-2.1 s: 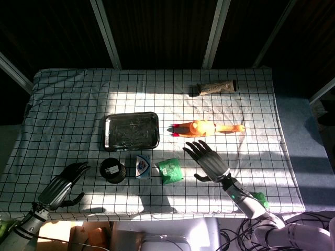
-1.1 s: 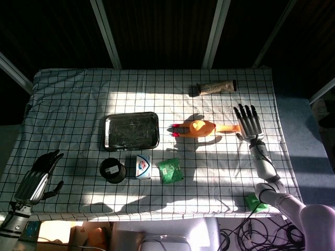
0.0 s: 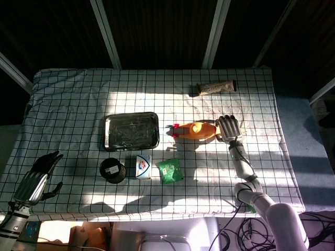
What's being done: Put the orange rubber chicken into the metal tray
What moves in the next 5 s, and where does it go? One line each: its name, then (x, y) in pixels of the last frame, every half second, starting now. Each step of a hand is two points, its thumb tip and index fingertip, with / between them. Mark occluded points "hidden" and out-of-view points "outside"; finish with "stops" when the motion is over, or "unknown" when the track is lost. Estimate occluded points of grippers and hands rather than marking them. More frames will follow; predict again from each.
orange rubber chicken: (206, 131) (203, 133) (186, 143) (155, 147) (136, 151) (132, 151) (132, 150) (132, 149) stops
left robot hand: (62, 183)/(63, 155) (62, 182)/(63, 154) (69, 182)/(70, 153) (102, 182)/(106, 150) (111, 176)/(121, 141) (117, 172)/(120, 132) (120, 166)/(120, 133) (120, 162)/(121, 139) (125, 165)/(126, 138) (128, 165)/(126, 128) (127, 163)/(122, 125)
right robot hand: (217, 136)/(217, 121) (215, 140)/(214, 125) (200, 148)/(197, 134) (170, 151)/(166, 136) (151, 154)/(146, 140) (147, 154)/(142, 139) (148, 151)/(144, 137) (151, 149)/(147, 134) (153, 149)/(150, 134) stops

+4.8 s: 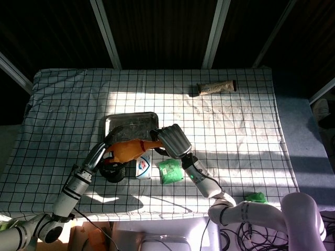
orange rubber chicken: (135, 149) (135, 147) (135, 145) (136, 147) (141, 141) (149, 130) (147, 130) (144, 136) (150, 128) stops
left robot hand: (126, 164)/(123, 127) (127, 161)/(122, 126) (123, 156)/(123, 134) (125, 158)/(126, 140) (121, 156)/(117, 125) (95, 153)/(83, 115) (67, 152)/(50, 117) (58, 152)/(40, 118) (58, 152)/(39, 119) (55, 162)/(40, 128) (41, 178)/(28, 147)
right robot hand: (155, 149)/(151, 133) (156, 148)/(152, 133) (156, 147)/(153, 132) (157, 148)/(154, 132) (162, 144)/(160, 128) (168, 137)/(167, 122) (165, 137)/(164, 122) (158, 145)/(155, 122) (167, 137)/(163, 107) (179, 142)/(173, 110) (246, 169)/(246, 135)

